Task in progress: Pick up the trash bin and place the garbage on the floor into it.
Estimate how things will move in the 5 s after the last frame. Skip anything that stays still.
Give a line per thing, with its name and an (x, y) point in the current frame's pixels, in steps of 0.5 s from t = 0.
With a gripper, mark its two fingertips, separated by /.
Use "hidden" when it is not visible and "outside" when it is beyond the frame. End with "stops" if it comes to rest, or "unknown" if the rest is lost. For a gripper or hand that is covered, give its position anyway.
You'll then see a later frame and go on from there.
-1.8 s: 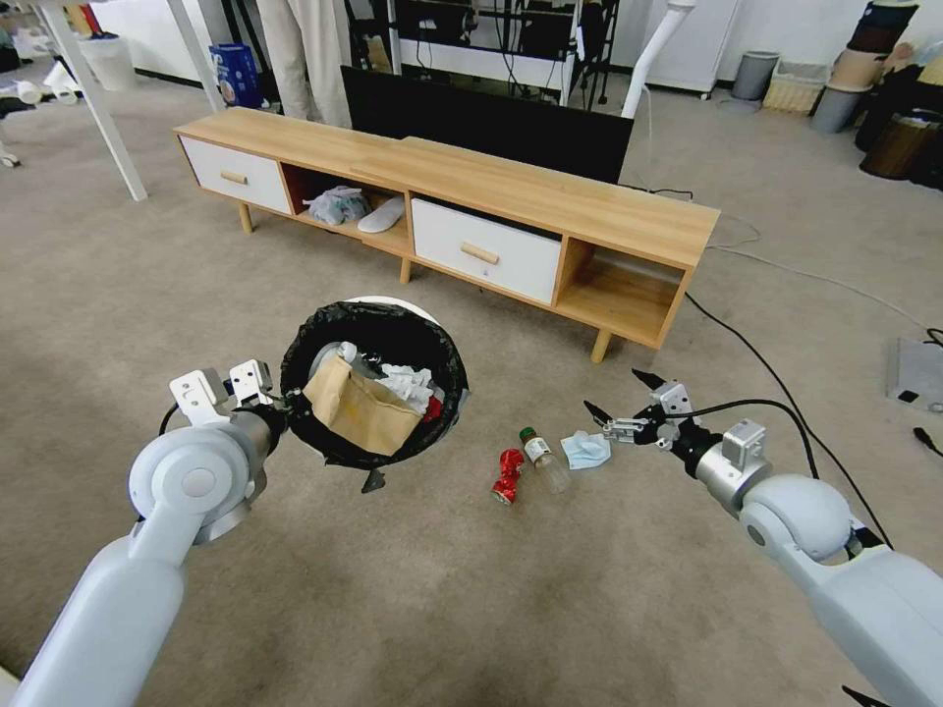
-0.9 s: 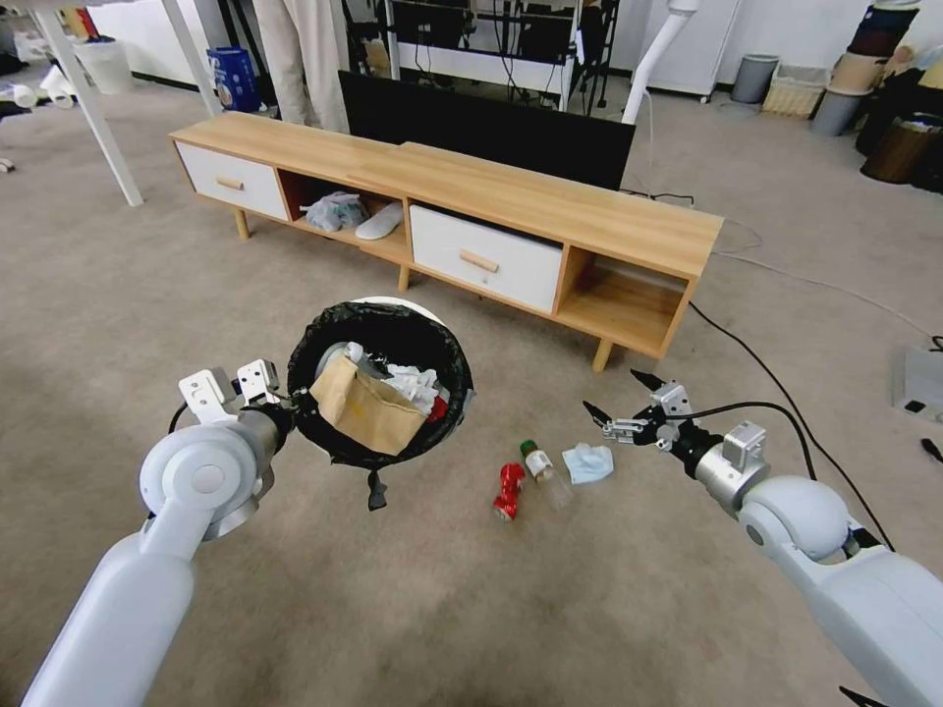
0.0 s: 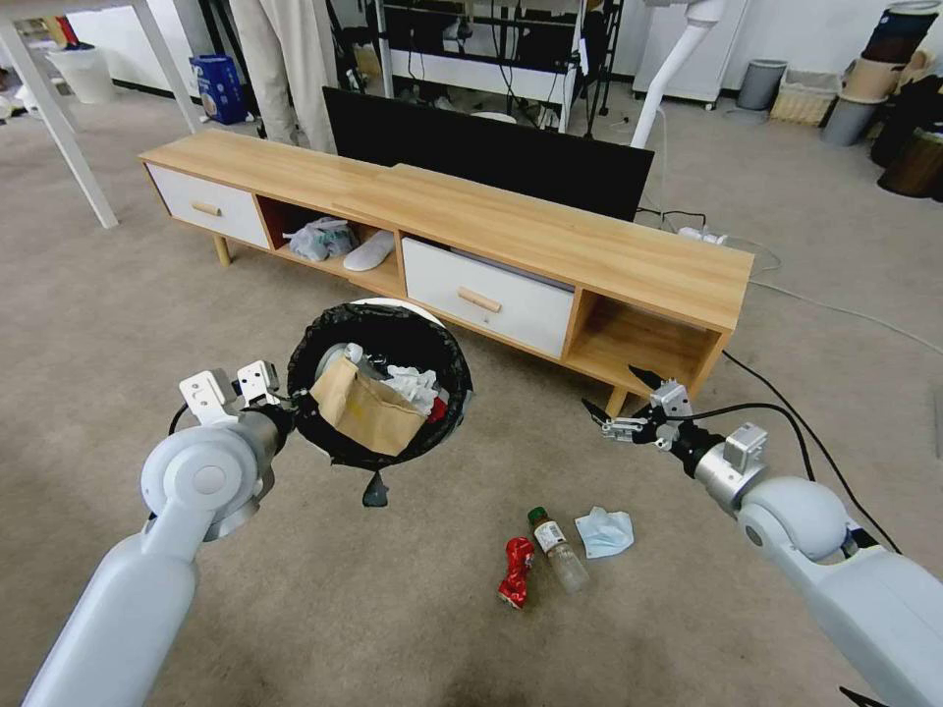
clear bottle with green cap: (558, 549) (558, 549) (558, 549) (558, 549) (558, 549) (558, 549) (558, 549) (558, 549) (556, 549) (574, 512) (592, 475)
robot's right gripper: (633, 370)/(586, 401) (613, 394)/(569, 428) (591, 461)/(552, 498) (590, 494)/(553, 528) (581, 505)/(546, 536) (571, 511)/(536, 541) (578, 527)/(543, 557) (569, 540)/(535, 570) (561, 544)/(546, 558) (564, 531)/(553, 540) (614, 483)/(602, 492)

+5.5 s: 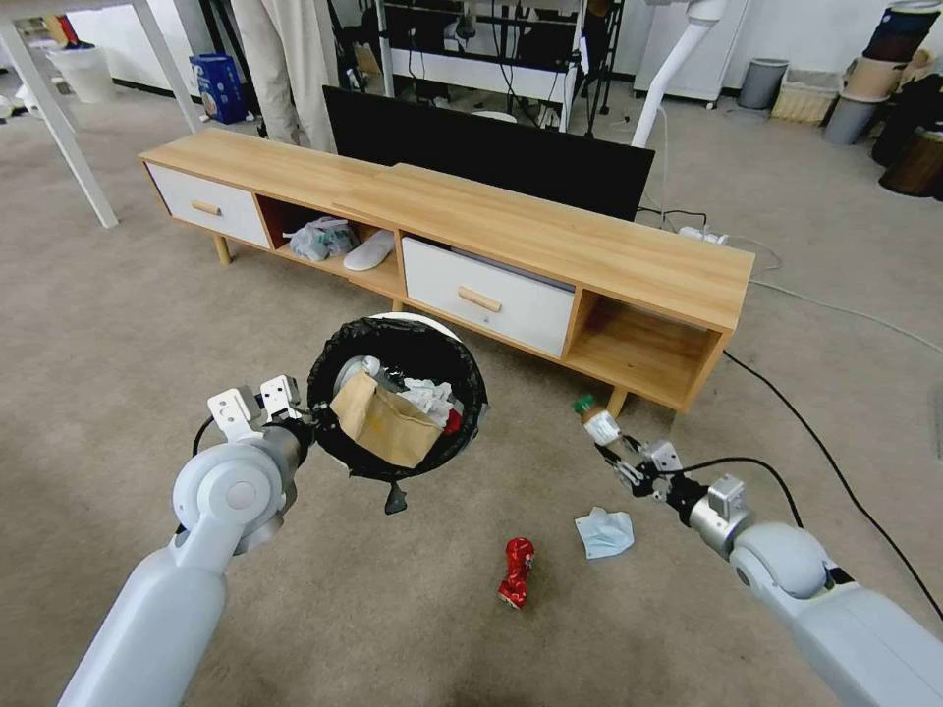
trash bin with black liner: (398, 396) (425, 425) (452, 454) (481, 470) (504, 475) (498, 469) (499, 468) (495, 465) (488, 460) (468, 446) (455, 436)
clear bottle with green cap: (610, 437) (581, 387) (552, 337) (527, 348) (507, 395) (492, 423) (492, 441) (493, 454) (492, 464) (476, 450) (465, 440)
robot's left gripper: (330, 406)/(331, 406) (340, 417)/(340, 417) (376, 455)/(377, 454) (420, 473)/(421, 473) (432, 469)/(433, 469) (428, 462)/(428, 462) (431, 461)/(431, 460) (425, 459)/(425, 459) (416, 458)/(416, 458) (399, 449)/(399, 449) (377, 436)/(377, 435)
robot's right gripper: (605, 426)/(592, 436) (566, 353)/(552, 368) (550, 323)/(536, 342) (534, 338)/(521, 356) (504, 400)/(494, 417) (491, 429)/(481, 445) (501, 421)/(485, 445) (518, 405)/(484, 455) (534, 375)/(498, 429) (575, 309)/(530, 363) (614, 334)/(568, 376)

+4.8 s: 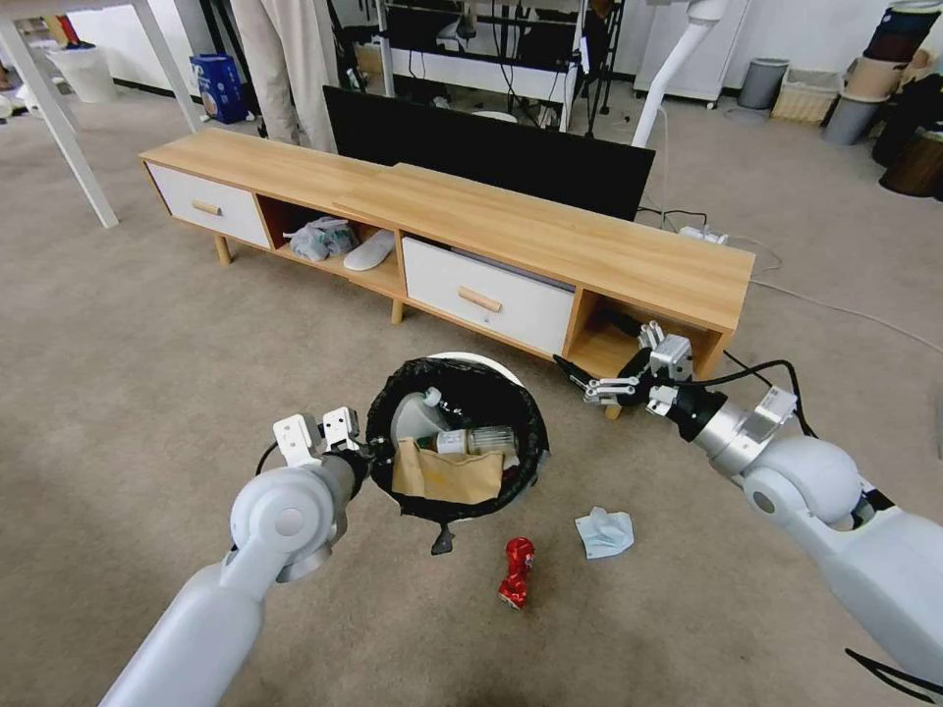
light blue face mask: (604, 533) (604, 533) (604, 533) (604, 533) (604, 533) (604, 533) (604, 533) (604, 533) (603, 530) (613, 516) (611, 481)
robot's left gripper: (389, 442)/(389, 441) (372, 433)/(372, 433) (373, 431)/(374, 431) (374, 431)/(374, 430) (374, 432)/(374, 432) (372, 436)/(373, 436) stops
robot's right gripper: (605, 311)/(558, 357) (610, 380)/(568, 420) (622, 447)/(585, 484) (628, 489)/(594, 524) (637, 513)/(604, 545) (643, 520)/(610, 550) (637, 518)/(603, 546) (625, 521)/(592, 548) (616, 528)/(598, 542) (619, 521)/(618, 521) (613, 487)/(613, 487)

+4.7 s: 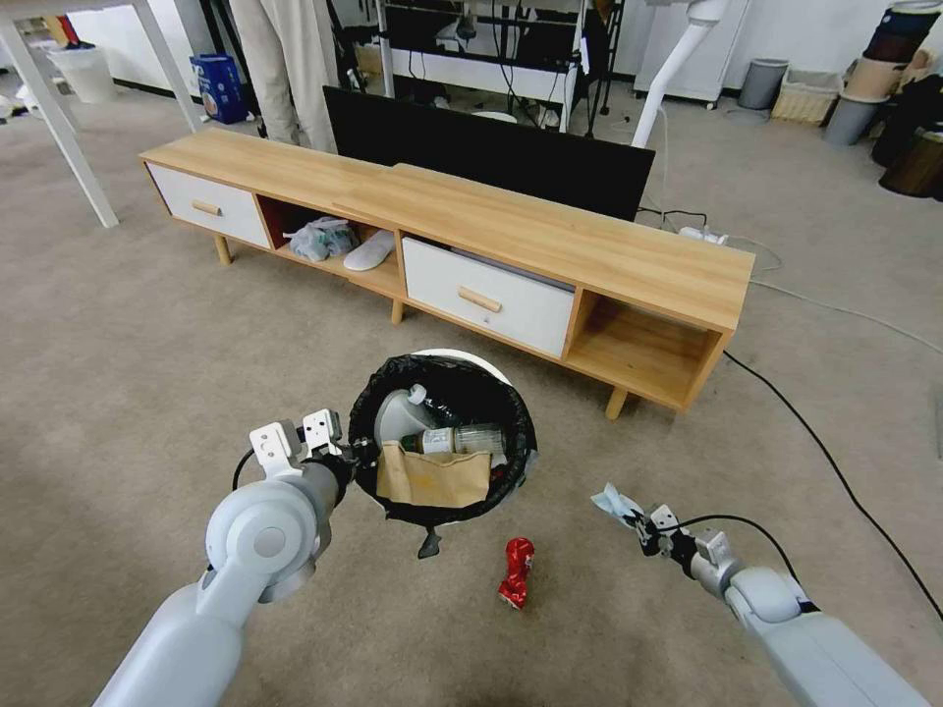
trash bin with black liner: (443, 437) (442, 442) (446, 449) (460, 454) (475, 459) (478, 460) (480, 461) (480, 461) (479, 460) (477, 460) (467, 451)
clear bottle with green cap: (454, 440) (452, 445) (458, 454) (472, 457) (485, 460) (489, 462) (491, 463) (491, 464) (490, 463) (488, 463) (479, 455)
light blue face mask: (617, 507) (607, 464) (589, 393) (566, 378) (542, 362) (524, 382) (507, 411) (492, 433) (481, 445) (470, 457) (460, 449)
robot's left gripper: (371, 440)/(371, 440) (370, 445)/(370, 445) (375, 452)/(375, 451) (387, 461)/(387, 461) (400, 461)/(401, 461) (405, 458)/(406, 458) (408, 459)/(408, 459) (407, 460)/(408, 460) (408, 460)/(408, 460) (406, 459)/(406, 459) (394, 451)/(395, 451)
robot's right gripper: (621, 509)/(620, 509) (610, 464)/(610, 464) (593, 400)/(593, 401) (551, 363)/(551, 363) (545, 361)/(545, 361) (526, 408)/(525, 409) (510, 444)/(510, 444) (501, 427)/(500, 432) (510, 404)/(493, 446) (527, 390)/(500, 454) (553, 335)/(517, 397)

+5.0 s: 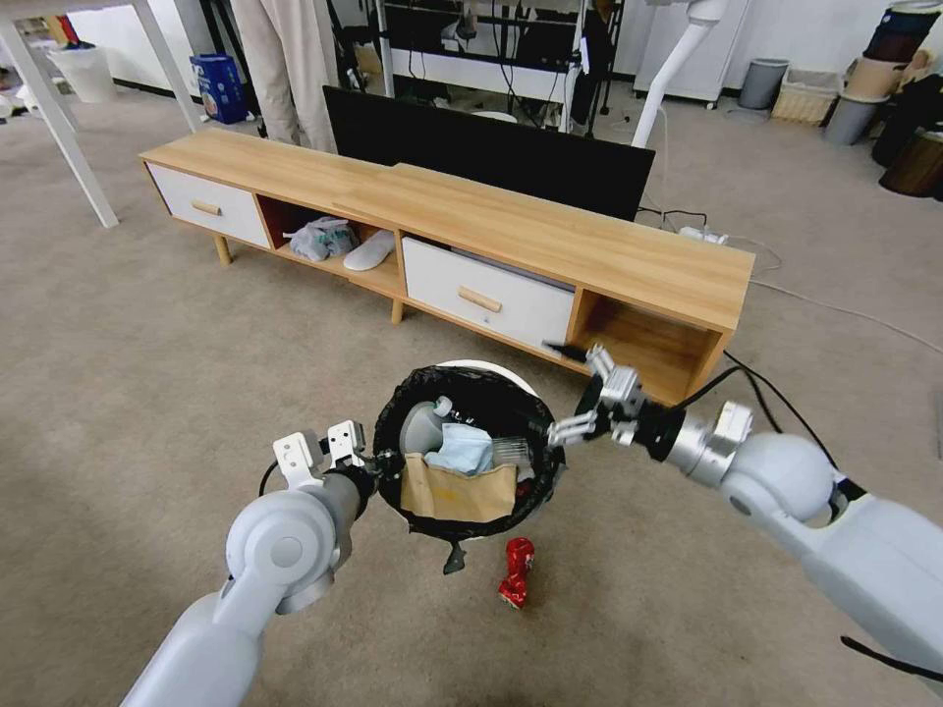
trash bin with black liner: (467, 451) (432, 423) (399, 408) (396, 409) (393, 410) stops
clear bottle with green cap: (479, 455) (443, 427) (415, 411) (413, 413) (410, 414) (409, 417) stops
light blue face mask: (460, 449) (424, 423) (395, 408) (393, 410) (390, 411) (390, 414) stops
crushed red can: (516, 573) (516, 573) (516, 573) (516, 573) (516, 573) (512, 574) (504, 576) (509, 577) (514, 578) (519, 579) (545, 551)
robot's left gripper: (394, 451)/(395, 451) (360, 430)/(360, 430) (328, 417)/(328, 417) (327, 417)/(328, 417) (320, 418)/(320, 418) (325, 421)/(325, 421) stops
robot's right gripper: (553, 335)/(517, 397) (598, 302)/(553, 351) (590, 366)/(542, 389) (555, 463)/(508, 481) (552, 523)/(505, 534) (548, 539)/(501, 548) (509, 544)/(463, 554) (528, 546)/(482, 556) (533, 548)/(499, 558) (528, 543)/(505, 550) (539, 526)/(516, 533)

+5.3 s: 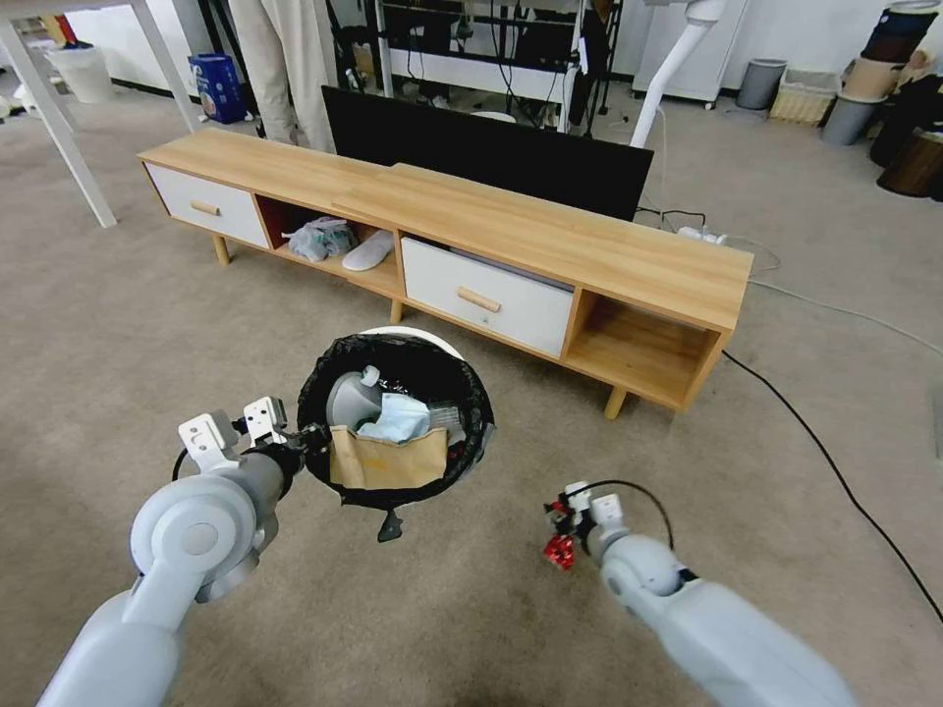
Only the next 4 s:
trash bin with black liner: (396, 417) (404, 421) (424, 438) (445, 457) (459, 462) (469, 461) (476, 462) (472, 460) (468, 456)
clear bottle with green cap: (414, 421) (421, 426) (441, 443) (461, 461) (475, 468) (485, 467) (491, 470) (487, 468) (482, 465)
light blue face mask: (396, 418) (405, 421) (424, 438) (443, 457) (456, 462) (468, 460) (475, 462) (470, 460) (463, 458)
crushed red can: (561, 535) (589, 457) (581, 385) (552, 351) (528, 369) (518, 399) (542, 425) (525, 430) (503, 435)
robot's left gripper: (325, 426)/(326, 426) (335, 429)/(335, 428) (358, 446)/(358, 446) (373, 458)/(373, 458) (386, 460)/(386, 460) (395, 460)/(395, 460) (405, 459)/(405, 459) (397, 457)/(398, 456) (397, 456)/(397, 456)
robot's right gripper: (576, 494)/(552, 500) (603, 410)/(578, 417) (615, 303)/(587, 314) (554, 289)/(528, 311) (536, 308)/(515, 335) (532, 360)/(526, 371) (526, 376)/(526, 376) (529, 361)/(529, 362) (531, 347)/(531, 347)

